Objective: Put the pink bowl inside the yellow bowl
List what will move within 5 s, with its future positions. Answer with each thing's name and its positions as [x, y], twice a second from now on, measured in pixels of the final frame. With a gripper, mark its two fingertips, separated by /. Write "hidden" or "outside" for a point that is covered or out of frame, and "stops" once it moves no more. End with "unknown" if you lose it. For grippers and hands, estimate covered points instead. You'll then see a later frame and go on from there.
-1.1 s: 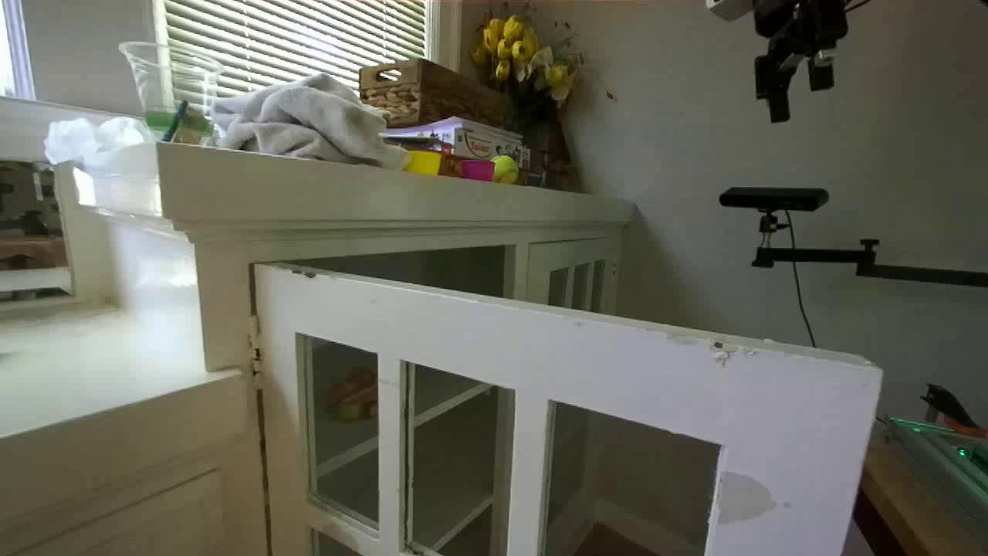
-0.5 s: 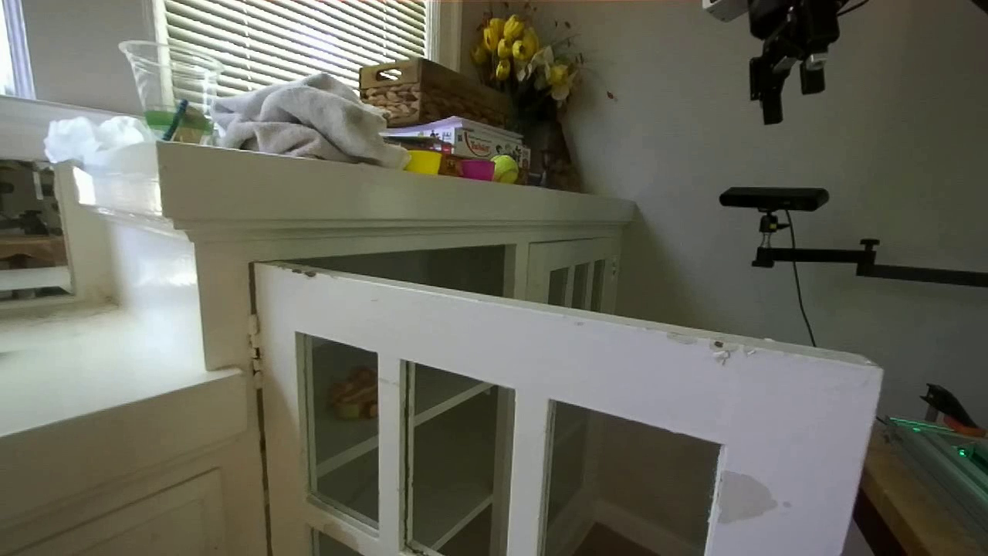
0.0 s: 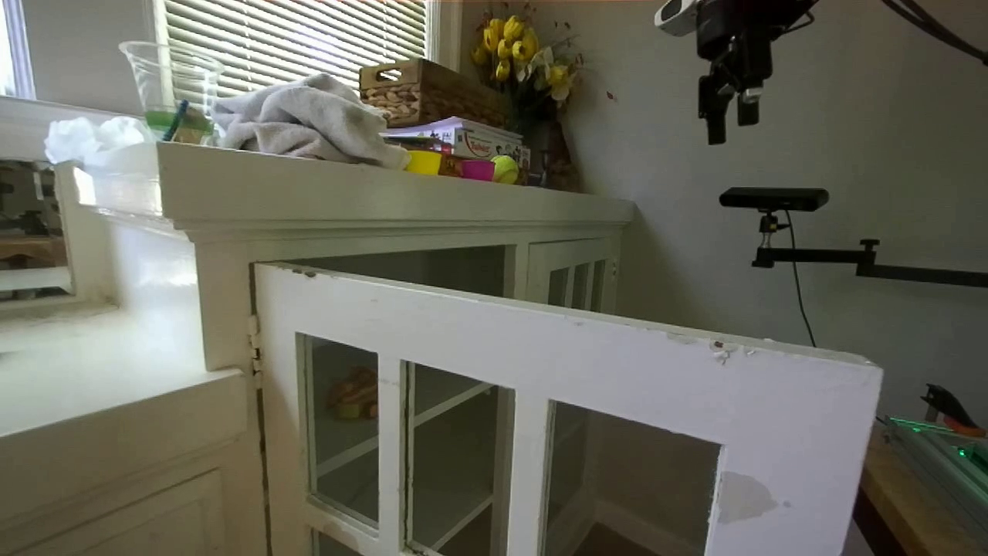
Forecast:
pink bowl: [477, 170] [477, 170] [477, 170] [477, 170] [477, 170] [477, 170] [478, 171] [478, 171] [487, 156] [503, 127] [518, 98]
gripper: [718, 144]/[746, 127] [651, 159]/[666, 150] [595, 152]/[587, 146] [548, 153]/[524, 149] [518, 155]/[487, 151] [505, 158]/[471, 155] [499, 168]/[465, 164] [492, 172]/[462, 169] [489, 174]/[466, 172] [497, 147]/[474, 143] [527, 101]/[504, 94]

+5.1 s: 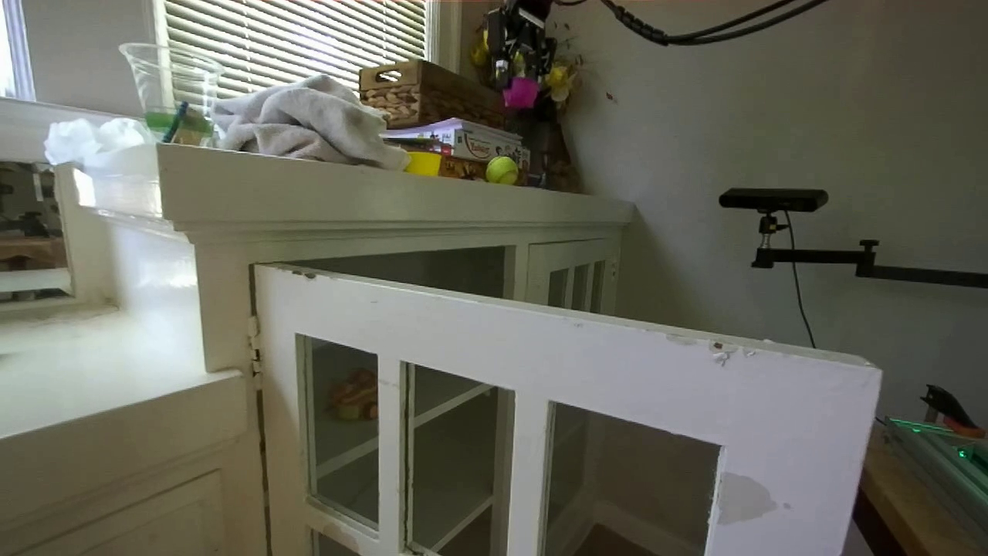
pink bowl: [520, 94] [509, 90] [479, 102] [447, 125] [436, 129] [426, 133] [426, 138] [426, 144] [426, 149] stops
gripper: [529, 99]/[506, 91] [518, 97]/[494, 86] [488, 109]/[463, 97] [456, 134]/[430, 123] [443, 139]/[417, 127] [436, 139]/[409, 128] [432, 145]/[406, 134] [433, 148]/[407, 137] [436, 156]/[411, 146] [442, 148]/[405, 132] [476, 104]/[440, 82]

